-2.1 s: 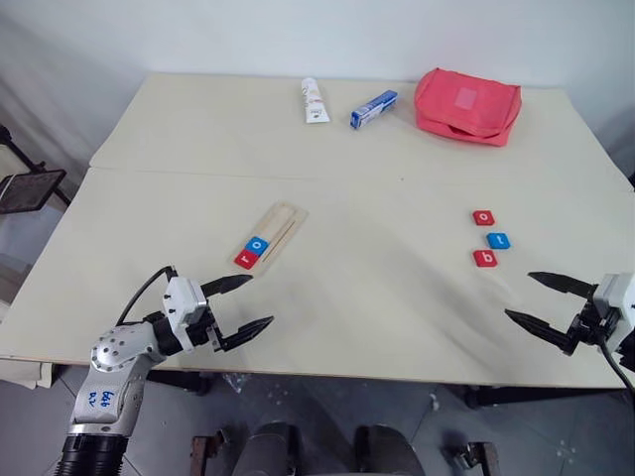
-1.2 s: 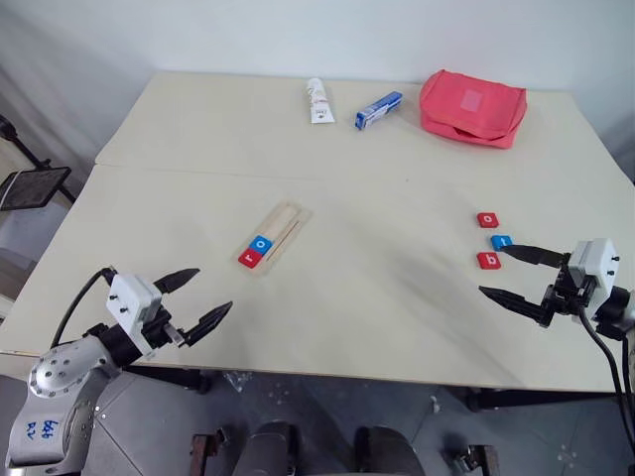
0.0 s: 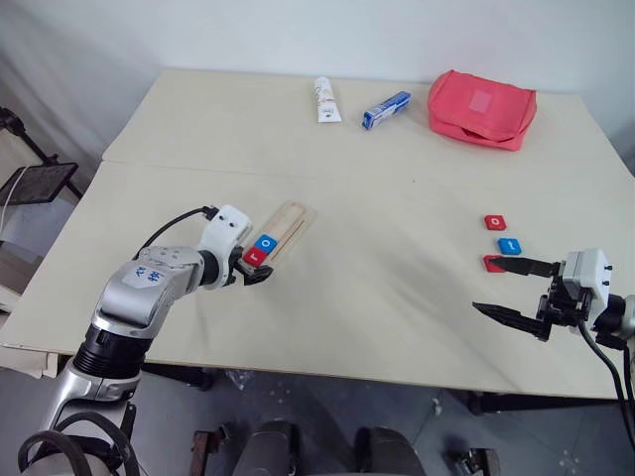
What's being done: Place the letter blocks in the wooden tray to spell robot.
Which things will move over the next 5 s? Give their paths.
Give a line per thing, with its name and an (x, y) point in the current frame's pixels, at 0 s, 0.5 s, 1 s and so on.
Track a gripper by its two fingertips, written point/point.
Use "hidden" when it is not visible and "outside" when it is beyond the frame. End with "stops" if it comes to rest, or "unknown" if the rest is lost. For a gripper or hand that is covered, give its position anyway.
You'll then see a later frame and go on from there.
wooden tray: (278, 237) (286, 236) (313, 233) (381, 269) (403, 293) (406, 301) (405, 303) (403, 301) stops
red letter r block: (254, 257) (259, 252) (281, 246) (340, 268) (360, 286) stops
blue letter o block: (265, 244) (272, 241) (298, 238) (361, 266) (380, 287) (384, 294) stops
left gripper: (244, 250)/(273, 269) (253, 245)/(278, 261) (275, 234)/(297, 262) (339, 254)/(351, 288) (361, 272)/(367, 307) (367, 276)/(371, 315) (365, 249)/(370, 294) (346, 221)/(354, 268) (321, 248)/(326, 297) (297, 275)/(298, 325) (297, 276)/(298, 328)
right gripper: (488, 260)/(472, 303) (488, 255)/(471, 298) (489, 255)/(472, 297) (510, 274)/(488, 317) (522, 289)/(495, 331) (524, 293)/(494, 333) (530, 288)/(498, 326) (539, 287)/(503, 317) (544, 287)/(502, 304) (548, 287)/(500, 292) (542, 276)/(497, 282)

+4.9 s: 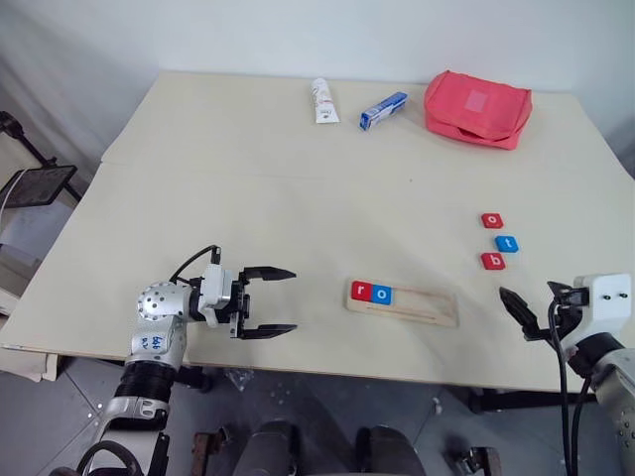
red letter b block: (493, 261) (489, 259) (487, 258) (488, 266) (482, 304) (485, 308) (485, 308) (488, 310) (486, 312) (485, 283) (421, 281)
left gripper: (297, 275)/(298, 326) (300, 283)/(302, 335) (299, 285)/(303, 338) (297, 283)/(300, 336) (292, 273)/(293, 323) (296, 275)/(296, 325) (307, 287)/(307, 341) (311, 292)/(313, 346) (306, 294)/(311, 349) (308, 283)/(311, 335) (308, 282)/(311, 334)
right gripper: (547, 282)/(500, 288) (525, 255)/(484, 262) (506, 255)/(468, 261) (498, 266)/(477, 267) (493, 305)/(470, 304) (500, 307)/(459, 303) (502, 301)/(463, 326) (496, 287)/(480, 324) (484, 301)/(479, 325) (487, 272)/(480, 294) (421, 270)/(416, 292)

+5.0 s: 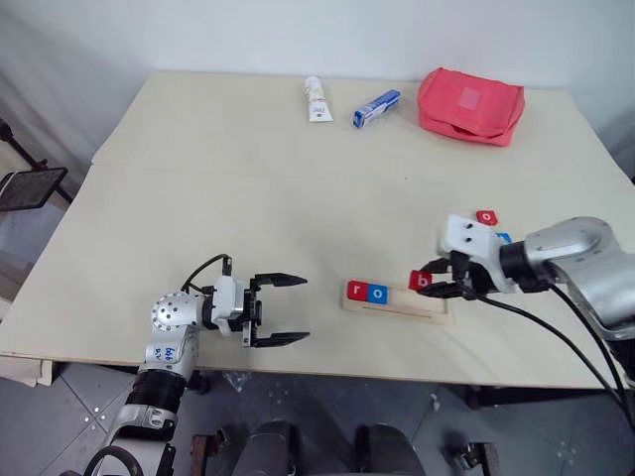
red letter b block: (421, 281) (404, 293) (399, 297) (399, 297) (401, 298) (403, 298) (405, 298) (402, 298) stops
right gripper: (421, 270)/(416, 292) (403, 282)/(400, 303) (397, 283)/(395, 309) (405, 273)/(399, 313) (462, 261)/(440, 294) (505, 258)/(473, 280) (541, 255)/(499, 268) (533, 239)/(491, 251) (509, 211)/(471, 224) (490, 206)/(463, 220) (488, 216)/(469, 226)

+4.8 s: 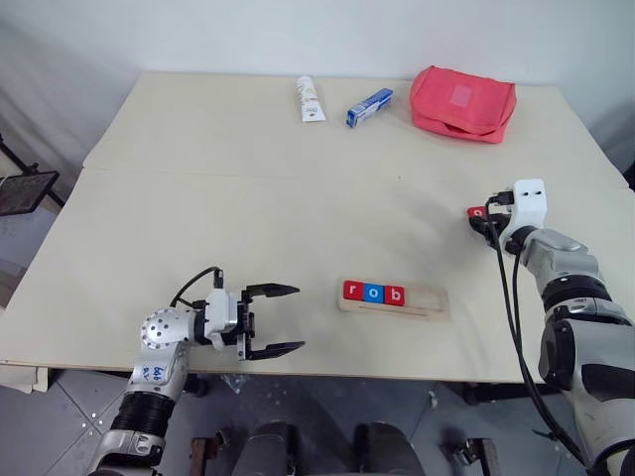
red letter o block: (477, 214) (479, 228) (494, 287) (488, 296) (485, 299) (486, 300) (483, 300) (463, 291) (439, 293) (423, 297) (422, 300)
left gripper: (300, 290)/(306, 343) (306, 287)/(307, 339) (311, 282)/(309, 332) (311, 282)/(309, 332) (314, 279)/(312, 329) (313, 281)/(312, 333) (311, 285)/(311, 336) (315, 283)/(314, 335) (313, 286)/(315, 338) stops
right gripper: (486, 209)/(469, 219) (491, 227)/(469, 235) (506, 288)/(482, 291) (507, 297)/(470, 300) (501, 290)/(470, 312) (491, 282)/(478, 318) (482, 291)/(478, 311) (463, 280)/(458, 302) (438, 282)/(434, 304) (422, 282)/(418, 312) (428, 285)/(424, 319)

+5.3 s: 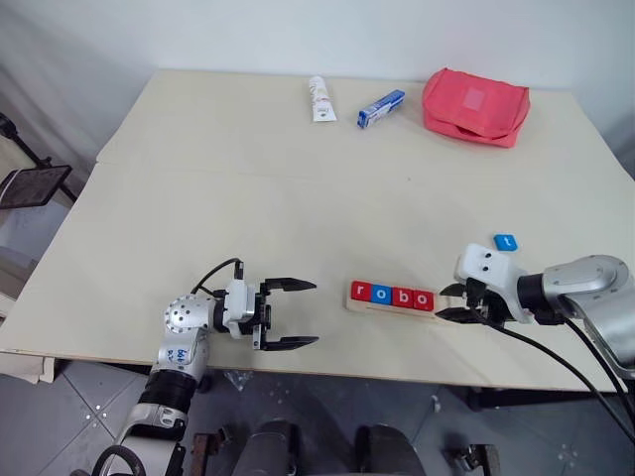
blue letter t block: (504, 242) (507, 243) (507, 243) (511, 245) (509, 244) (508, 244) (506, 243) (503, 246) (497, 258) (487, 292) (484, 300)
right gripper: (440, 294)/(435, 314) (440, 300)/(439, 303) (427, 299)/(426, 302) (474, 283)/(461, 299) (545, 275)/(502, 293) (549, 268)/(504, 280) (530, 232)/(490, 239) (519, 239)/(488, 245) (507, 255)/(484, 258) (499, 288)/(472, 289) (503, 292)/(469, 300)

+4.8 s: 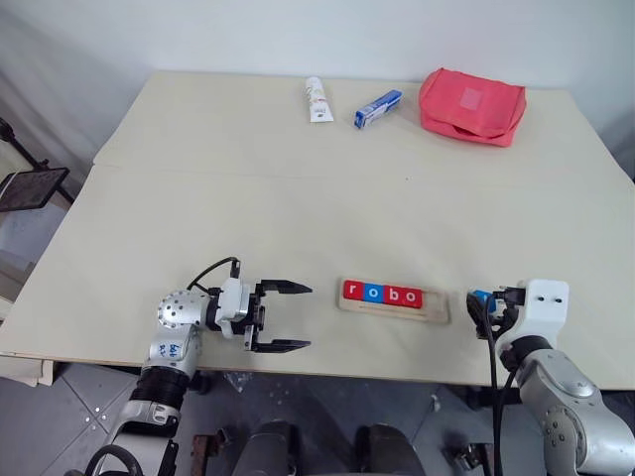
blue letter t block: (484, 300) (484, 300) (484, 300) (481, 299) (463, 295) (441, 295) (440, 298) (438, 302) stops
left gripper: (313, 291)/(312, 343) (315, 289)/(316, 341) (313, 292)/(316, 345) (312, 293)/(316, 347) (314, 293)/(318, 346) (317, 293)/(321, 348) (317, 292)/(321, 346) (317, 291)/(321, 344) (319, 290)/(323, 343) (312, 285)/(318, 337) (292, 268)/(300, 316)
right gripper: (497, 295)/(468, 295) (512, 288)/(469, 308) (493, 287)/(473, 312) (478, 288)/(473, 310) (461, 283)/(456, 305) (440, 285)/(437, 306) (449, 290)/(446, 308) (458, 295)/(455, 310) (456, 299)/(455, 302) (457, 298)/(454, 309) (490, 292)/(482, 335)

